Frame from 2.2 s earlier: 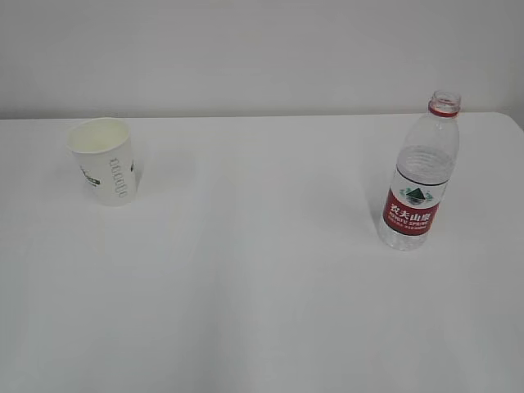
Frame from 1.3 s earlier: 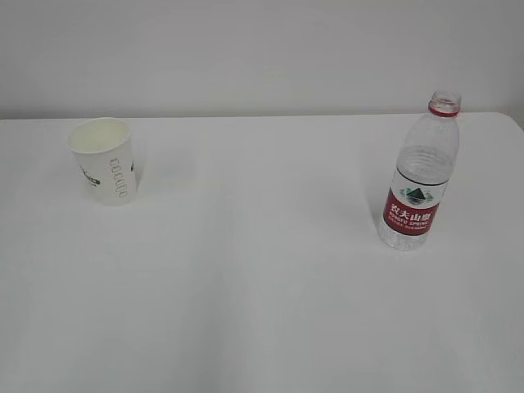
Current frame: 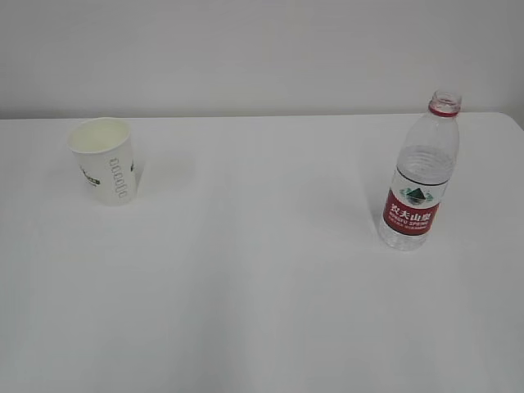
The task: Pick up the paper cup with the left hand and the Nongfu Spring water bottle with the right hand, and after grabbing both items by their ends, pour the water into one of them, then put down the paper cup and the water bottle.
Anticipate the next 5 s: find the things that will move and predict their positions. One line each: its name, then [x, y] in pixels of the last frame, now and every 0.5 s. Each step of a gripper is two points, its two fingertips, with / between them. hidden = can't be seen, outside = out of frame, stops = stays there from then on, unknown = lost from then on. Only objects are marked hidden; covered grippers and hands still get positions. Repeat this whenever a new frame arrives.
robot's left gripper: outside outside outside outside outside outside outside outside outside/[45, 227] [4, 256]/[52, 267] [13, 261]/[60, 273]
robot's right gripper: outside outside outside [480, 43]/outside outside outside [509, 108]/outside [479, 156]/outside [471, 215]/[522, 200] [467, 244]/[518, 230] [453, 273]/[501, 259]

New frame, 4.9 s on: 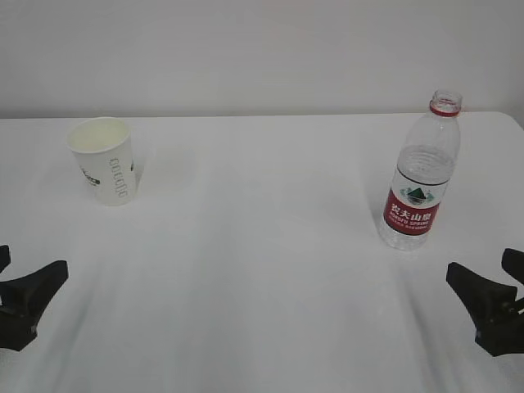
robot's left gripper: [11, 256]/[58, 267] [20, 279]/[66, 290] [37, 252]/[81, 263] stops
robot's right gripper: [453, 274]/[501, 259] [452, 266]/[500, 252] [439, 247]/[486, 233] [418, 238]/[461, 225] [406, 229]/[448, 217] [401, 215]/[441, 204] [400, 207]/[441, 196] [392, 202]/[431, 192] [389, 206]/[429, 195] [385, 212]/[427, 200] [381, 199]/[423, 187]

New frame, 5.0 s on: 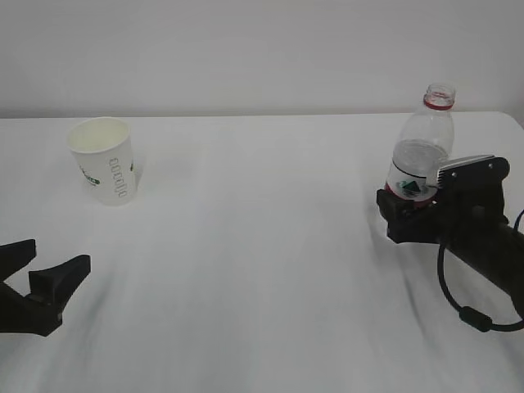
clear water bottle with red label: [416, 167] [417, 167] [418, 167] [426, 166] [437, 161] [441, 151] stops
robot's left gripper: [37, 252]/[82, 264] [37, 252]/[82, 264] [37, 252]/[82, 264] [37, 252]/[82, 264] [32, 245]/[78, 255] [48, 237]/[93, 243] [56, 222]/[99, 226] [48, 198]/[95, 203] [62, 200]/[109, 205] [71, 178]/[116, 183] [79, 179]/[123, 185]
robot's right gripper: [381, 199]/[423, 187] [380, 195]/[421, 184] [383, 194]/[418, 184] [391, 204]/[426, 193] [399, 192]/[436, 180] [401, 181]/[438, 169] stops

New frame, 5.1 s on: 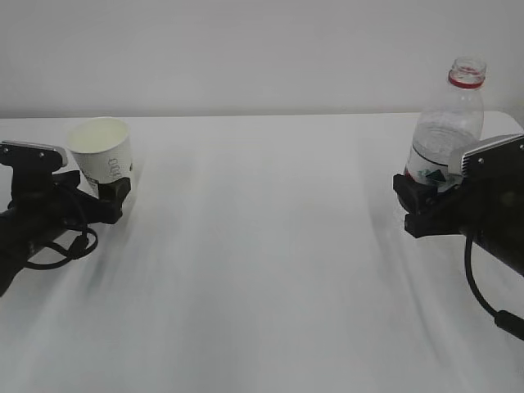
white paper cup: [105, 161] [109, 159] [111, 158] [113, 157] [115, 156] [103, 156] [132, 188] [156, 215] [182, 223] [210, 227] [237, 232]
clear water bottle with red label: [438, 151] [438, 152] [436, 153] [435, 153] [435, 153] [435, 153] [425, 158] [413, 164] [407, 166] [403, 167] [400, 169]
robot's left gripper: [82, 179]/[125, 184] [92, 175]/[134, 180] [96, 170]/[137, 175] [104, 167]/[144, 173] [110, 167]/[143, 172] [103, 164]/[138, 172] [136, 196]/[165, 209] [167, 221]/[188, 245] [198, 236]/[216, 265] [222, 214]/[241, 248] [251, 235]/[267, 275]
robot's right gripper: [398, 182]/[435, 169] [398, 182]/[435, 169] [395, 184]/[432, 170] [395, 184]/[432, 170] [395, 184]/[432, 170] [395, 184]/[432, 170] [387, 188]/[422, 172] [373, 196]/[406, 177] [368, 201]/[399, 179] [367, 202]/[397, 180] [362, 206]/[391, 183]

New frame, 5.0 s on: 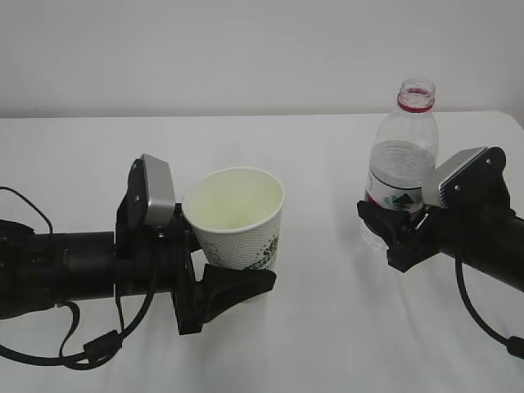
white paper cup: [237, 232] [248, 243] [260, 254] [271, 265] [272, 270] [273, 271] [272, 269] [271, 266] [271, 264] stops
clear water bottle with red label: [400, 169] [390, 166] [381, 163] [371, 160] [358, 154] [349, 144] [336, 140] [319, 145] [311, 145] [313, 137] [315, 132]
robot's left gripper: [251, 235]/[267, 275] [282, 260]/[297, 308] [285, 263]/[300, 311] [286, 266]/[301, 315] [287, 271]/[301, 322] [287, 272]/[301, 323] [286, 266]/[301, 315] [286, 265]/[300, 315] [286, 265]/[300, 314] [285, 261]/[300, 309] [285, 260]/[300, 309]
robot's right gripper: [362, 206]/[391, 183] [357, 210]/[386, 186] [352, 208]/[379, 182] [336, 201]/[362, 173] [327, 200]/[350, 167] [319, 182]/[340, 147] [313, 172]/[332, 134] [295, 180]/[309, 139] [295, 168]/[308, 124] [300, 153]/[314, 109] [301, 142]/[314, 97]

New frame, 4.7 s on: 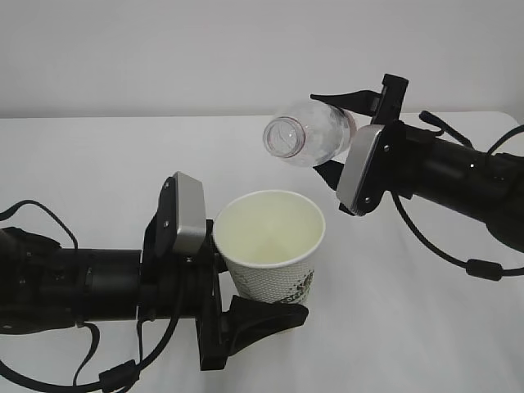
white paper cup: [270, 261] [270, 261] [270, 261] [269, 257] [269, 260] [268, 261] [268, 261] [266, 251] stops
robot's left gripper: [285, 260]/[300, 309] [285, 260]/[300, 309] [284, 261]/[300, 309] [283, 256]/[299, 303] [280, 260]/[297, 306] [278, 262]/[295, 309] [276, 264]/[293, 310] [274, 254]/[293, 297] [276, 251]/[294, 293] stops
robot's right gripper: [300, 146]/[314, 102] [304, 138]/[318, 93] [305, 137]/[317, 93] [306, 137]/[317, 93] [310, 133]/[320, 89] [310, 124]/[321, 81] [310, 120]/[320, 76] stops

